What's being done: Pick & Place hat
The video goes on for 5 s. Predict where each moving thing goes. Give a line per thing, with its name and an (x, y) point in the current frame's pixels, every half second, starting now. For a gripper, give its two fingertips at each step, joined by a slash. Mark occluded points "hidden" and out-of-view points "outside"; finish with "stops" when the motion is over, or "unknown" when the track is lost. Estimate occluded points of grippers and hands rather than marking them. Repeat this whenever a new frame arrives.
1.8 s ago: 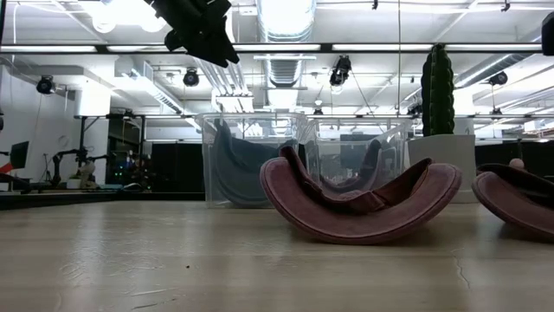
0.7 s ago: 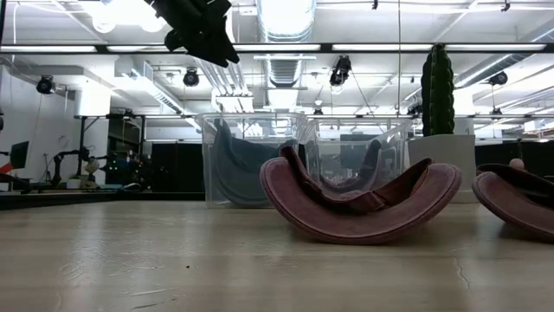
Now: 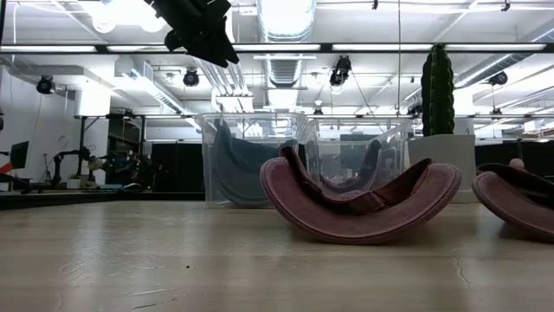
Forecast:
maroon visor hat: (535, 202) (535, 202) (535, 202) (535, 202) (534, 200) (530, 196) (519, 190) (506, 185) (507, 185) (506, 126) (414, 24)
maroon visor hat: (360, 199) (360, 199) (360, 199) (360, 199) (360, 199) (360, 199) (350, 200) (331, 200) (325, 200) stops

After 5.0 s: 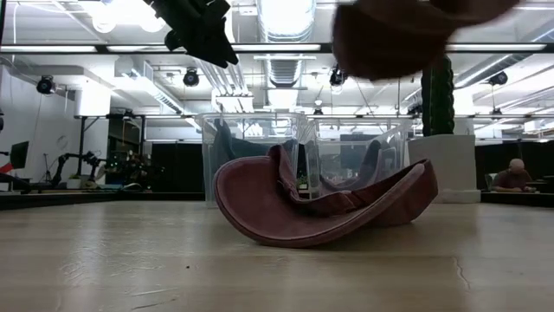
maroon visor hat: (414, 24) (389, 30) (363, 36) (343, 56) (336, 86) (341, 115) (347, 127) (354, 137) (356, 142) (356, 145) (357, 149)
robot's left gripper: (225, 65)/(235, 61) (225, 65)/(235, 60) (225, 65)/(235, 60) (242, 26)/(246, 12) (196, 19)/(194, 1) (191, 41)/(189, 23) (191, 45)/(189, 28) stops
robot's right gripper: outside outside (393, 7)/(393, 7) (376, 42)/(376, 42) (370, 75)/(370, 75) (371, 99)/(371, 99) (379, 113)/(379, 113) (379, 114)/(381, 115) (375, 112)/(386, 117) (363, 93)/(370, 97) (360, 131)/(364, 132)

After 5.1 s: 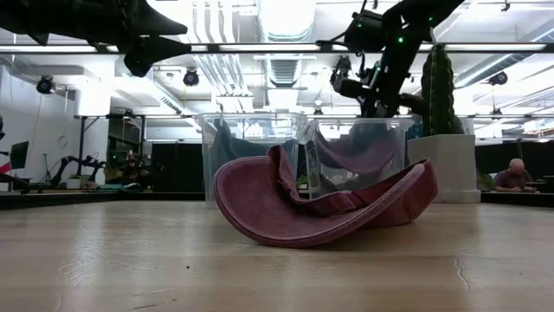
maroon visor hat: (324, 200) (324, 200) (324, 200) (324, 200) (324, 200) (324, 200) (324, 200) (319, 204) (299, 7) (335, 29) (352, 57)
robot's left gripper: (191, 46)/(189, 28) (191, 46)/(189, 28) (190, 49)/(189, 32) (190, 51)/(188, 33) (189, 52)/(187, 35) (188, 61)/(186, 45) stops
robot's right gripper: (362, 134)/(365, 134) (363, 133)/(367, 133) (357, 66)/(360, 69) (447, 13)/(455, 22) (432, 48)/(463, 75) (401, 120)/(434, 142) (379, 179)/(409, 196) (384, 204)/(386, 206) outside (379, 2)/(379, 2) (371, 50)/(371, 50)

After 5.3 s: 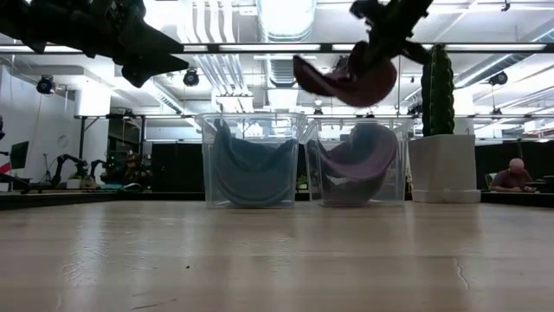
maroon visor hat: (347, 80) (344, 113) (349, 128) (351, 133) (352, 137) (352, 141) (353, 145) stops
robot's left gripper: (188, 62)/(186, 46) (188, 63)/(186, 45) (188, 63)/(186, 45) (188, 63)/(186, 45) (188, 63)/(186, 45) (188, 63)/(186, 45) (188, 63)/(186, 45) (184, 66)/(182, 48) (168, 45)/(160, 26) (162, 56)/(150, 36) (158, 63)/(146, 44)
robot's right gripper: (364, 72)/(364, 72) (355, 111)/(355, 111) (362, 124)/(363, 125) (365, 119)/(372, 122) (372, 97)/(378, 99) (361, 116)/(362, 116) (360, 140)/(360, 140) (365, 51)/(365, 51) (389, 50)/(389, 50) (404, 96)/(404, 96) (409, 113)/(409, 113)

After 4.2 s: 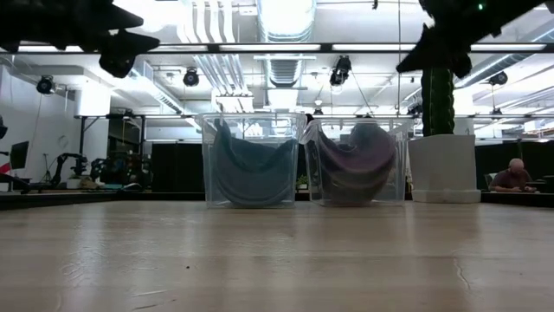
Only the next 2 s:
robot's left gripper: (161, 42)/(150, 22) (160, 61)/(148, 42) (157, 62)/(145, 43) (157, 78)/(146, 62) (157, 82)/(145, 68)
robot's right gripper: (396, 69)/(396, 69) (405, 108)/(405, 108) (418, 111)/(418, 111) (425, 90)/(425, 90) (423, 99)/(423, 99)

